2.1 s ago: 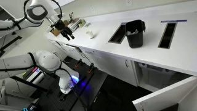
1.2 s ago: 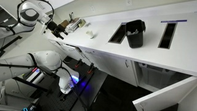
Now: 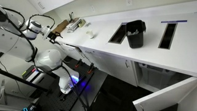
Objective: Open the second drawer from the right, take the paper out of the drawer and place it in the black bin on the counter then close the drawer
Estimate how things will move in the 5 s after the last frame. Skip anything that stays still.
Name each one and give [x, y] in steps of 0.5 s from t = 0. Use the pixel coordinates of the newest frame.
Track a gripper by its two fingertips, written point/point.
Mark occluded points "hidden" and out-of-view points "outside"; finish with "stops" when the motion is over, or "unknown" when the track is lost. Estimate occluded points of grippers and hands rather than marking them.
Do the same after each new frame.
gripper: [63, 38]/[59, 44] [62, 38]/[59, 43] [60, 42]/[57, 48] [62, 47]/[60, 53] [65, 50]/[64, 55] [65, 50]/[65, 55] [66, 50]/[65, 55] [66, 49]/[67, 54] [67, 49]/[69, 53] [67, 49]/[70, 53] [68, 49]/[72, 53]

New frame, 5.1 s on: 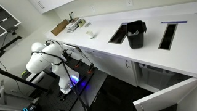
white-fronted wooden drawer: [71, 48] [71, 48] [71, 48] [71, 48] [71, 48] [71, 48] [71, 48] [71, 49] [69, 51] [68, 52] [68, 53]
crumpled white paper: hidden hidden hidden hidden hidden hidden hidden hidden [67, 49] [64, 52] [63, 53]
gripper: [68, 49]/[72, 53] [68, 48]/[71, 51] [69, 49]/[71, 51] [71, 50]/[71, 51] [70, 49]/[71, 51] [69, 48]/[71, 50] [71, 50]/[71, 50] [70, 50]/[70, 51] [67, 54]/[67, 55] [63, 58]/[64, 58] [61, 58]/[62, 60]

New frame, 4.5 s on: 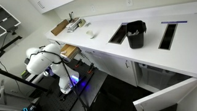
gripper: [63, 58]/[64, 58] [61, 59]/[62, 60] [57, 59]/[60, 64] [56, 56]/[57, 61] [56, 52]/[57, 57] [55, 52]/[55, 57] [54, 46]/[52, 51] [59, 47]/[56, 51] [60, 48]/[57, 51] [63, 46]/[60, 50] [65, 48]/[61, 51]

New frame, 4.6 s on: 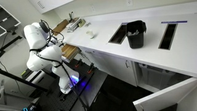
crumpled white paper: [63, 53] [63, 53] [63, 53] [63, 53] [62, 53] [62, 52] [61, 48] [61, 43] [63, 38] [67, 38] [68, 38]
gripper: [64, 46]/[61, 50] [65, 48]/[61, 51] [66, 50]/[62, 53] [66, 51]/[63, 54] [65, 52]/[64, 53] [64, 52]/[64, 52] [61, 48]/[61, 49] [60, 42]/[60, 43] [64, 38]/[64, 39] [68, 39]/[68, 39] [68, 39]/[68, 39]

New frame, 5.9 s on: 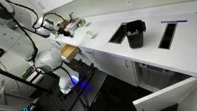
crumpled white paper: [72, 35] [77, 31] [86, 26] [94, 24] [99, 22] [107, 18] [117, 18] [128, 19] [132, 24] [135, 30] [135, 30]
gripper: [72, 37]/[72, 37] [77, 32]/[77, 32] [85, 27]/[85, 27] [95, 25]/[95, 25] [96, 25]/[96, 25] [105, 20]/[105, 20] [120, 20]/[120, 20] [128, 21]/[128, 21] [131, 24]/[130, 23] [131, 26]/[127, 24] [123, 24]/[117, 23]

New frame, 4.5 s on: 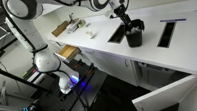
gripper: [131, 26]/[127, 24] [122, 24]/[116, 23] [103, 25]/[97, 27] [86, 26]/[82, 30] [77, 29]/[73, 34] [77, 29]/[72, 34] [72, 29]/[67, 34] [63, 33]/[59, 37] [57, 38]/[53, 43] [55, 41]/[52, 45] [54, 45]/[53, 48]

